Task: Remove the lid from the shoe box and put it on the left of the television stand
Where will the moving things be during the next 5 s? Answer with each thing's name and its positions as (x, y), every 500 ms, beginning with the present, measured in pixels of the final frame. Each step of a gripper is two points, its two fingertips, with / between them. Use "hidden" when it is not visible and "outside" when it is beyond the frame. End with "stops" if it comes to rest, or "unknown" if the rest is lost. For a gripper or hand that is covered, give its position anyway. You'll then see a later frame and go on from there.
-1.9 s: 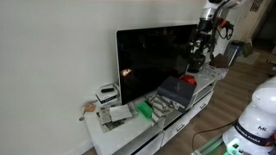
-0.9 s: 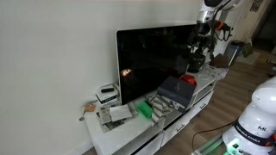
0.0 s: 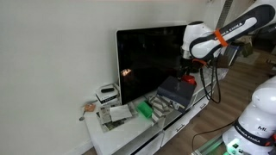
gripper: (187, 75)/(180, 80) (184, 82)/(177, 88) (183, 82)/(177, 88) (179, 86)/(173, 93) (176, 87)/(169, 93) (174, 89)/(167, 95) (173, 90)/(166, 96) (172, 90)/(167, 95) (171, 90)/(167, 95) (170, 90)/(167, 94) (170, 89)/(166, 92)

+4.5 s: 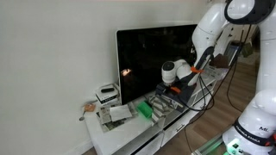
dark blue shoe box lid: (176, 89) (176, 88) (176, 86) (177, 83) (178, 79) (181, 75) (182, 74) (178, 83) (174, 90) (166, 95) (158, 100)
gripper: (170, 90)/(167, 94) (170, 89)/(166, 92) (170, 88)/(167, 91) (171, 84)/(168, 86) (173, 78)/(171, 80) (175, 72)/(175, 72) (176, 73)/(176, 74) (173, 81)/(172, 81) (168, 90)/(168, 91) (159, 94)/(159, 95) (150, 98)/(150, 99)

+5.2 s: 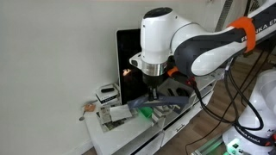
dark blue shoe box lid: (158, 100) (156, 101) (136, 116) (123, 121) (115, 122) (110, 119) (109, 117) (110, 116) (110, 118) (109, 121) (108, 123)
gripper: (150, 98)/(150, 99) (149, 99)/(149, 100) (132, 117)/(133, 117) (126, 121)/(126, 121) (115, 123)/(115, 123) (113, 120)/(113, 121) (111, 118)/(112, 119) (113, 120)/(113, 120) (113, 119)/(113, 120) (112, 118)/(113, 120) (111, 116)/(116, 125)

